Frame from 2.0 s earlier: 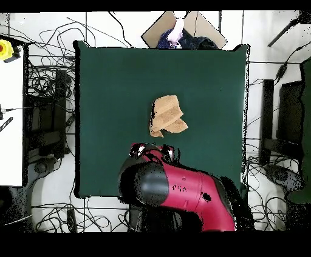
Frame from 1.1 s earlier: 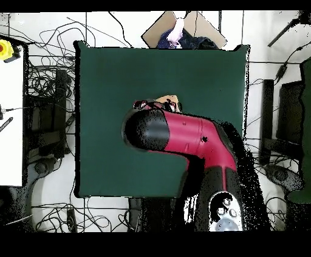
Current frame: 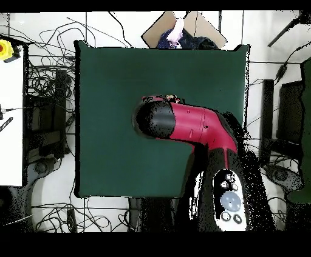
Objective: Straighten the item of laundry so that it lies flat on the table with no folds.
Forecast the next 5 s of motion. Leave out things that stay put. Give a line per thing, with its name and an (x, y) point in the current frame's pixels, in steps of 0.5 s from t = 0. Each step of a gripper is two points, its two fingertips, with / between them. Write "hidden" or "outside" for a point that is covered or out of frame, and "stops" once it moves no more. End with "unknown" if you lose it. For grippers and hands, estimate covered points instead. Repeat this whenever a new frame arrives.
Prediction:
gripper: (158, 102)/(169, 102) (155, 116)/(166, 116) (158, 127)/(168, 128) (159, 137)/(169, 138) (158, 135)/(168, 135) (160, 129)/(170, 129) (160, 124)/(169, 125) (161, 124)/(170, 125) (162, 121)/(171, 121) (163, 120)/(172, 120) (163, 118)/(172, 118)

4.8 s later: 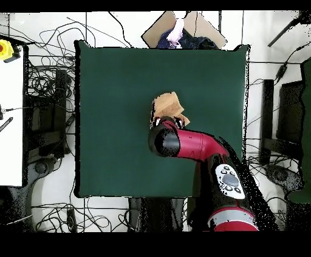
tan towel: (168, 112) (166, 109) (164, 102) (163, 97) (165, 97) (167, 97) (168, 97) (164, 97) (160, 97) stops
gripper: (163, 119)/(172, 119) (162, 115)/(171, 115) (158, 106)/(167, 105) (157, 99)/(165, 98) (160, 99)/(168, 98) (164, 99)/(168, 98) (168, 100)/(168, 100) (163, 100)/(163, 100) (154, 102)/(154, 102) (151, 104)/(151, 104) (150, 106)/(150, 106)

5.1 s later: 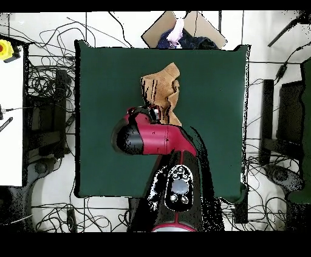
tan towel: (161, 96) (160, 96) (158, 98) (151, 101) (142, 105) (138, 113) (141, 115) stops
gripper: (150, 106)/(150, 106) (149, 106)/(149, 106) (145, 111)/(145, 111) (133, 118)/(133, 118) (119, 127)/(119, 127) (115, 130)/(115, 130) (117, 130)/(117, 130) (124, 129)/(124, 129) (125, 131)/(125, 131) (129, 133)/(129, 133) (138, 142)/(138, 142)

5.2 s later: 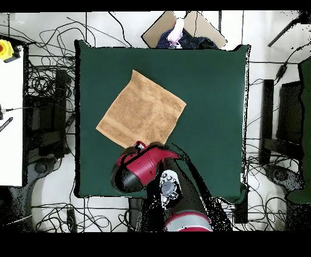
gripper: (137, 145)/(137, 145) (139, 150)/(139, 150) (146, 154)/(146, 154) (144, 157)/(150, 152) (146, 156)/(152, 151) (147, 157)/(153, 152) (146, 157)/(152, 152) (147, 157)/(152, 152) (147, 155)/(153, 149) (147, 155)/(152, 149) (147, 153)/(147, 153)

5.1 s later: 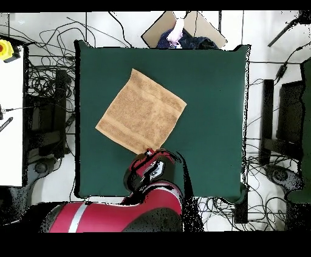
gripper: (147, 153)/(147, 153) (147, 153)/(147, 153) (147, 153)/(147, 153) (147, 153)/(147, 153) (147, 153)/(147, 153) (148, 151)/(148, 151) (150, 150)/(150, 150) (149, 154)/(149, 154) (145, 160)/(146, 157) (152, 162)/(154, 157) (156, 160)/(156, 160)

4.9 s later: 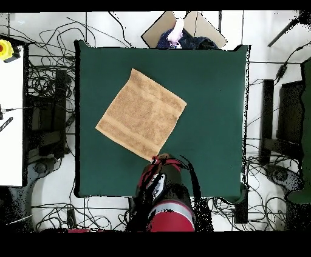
gripper: (156, 160)/(156, 160) (156, 160)/(156, 160) (153, 162)/(155, 157) (151, 164)/(154, 157) (152, 165)/(154, 158) (152, 162)/(154, 155) (149, 160)/(152, 153) (145, 160)/(146, 153) (142, 160)/(143, 153) stops

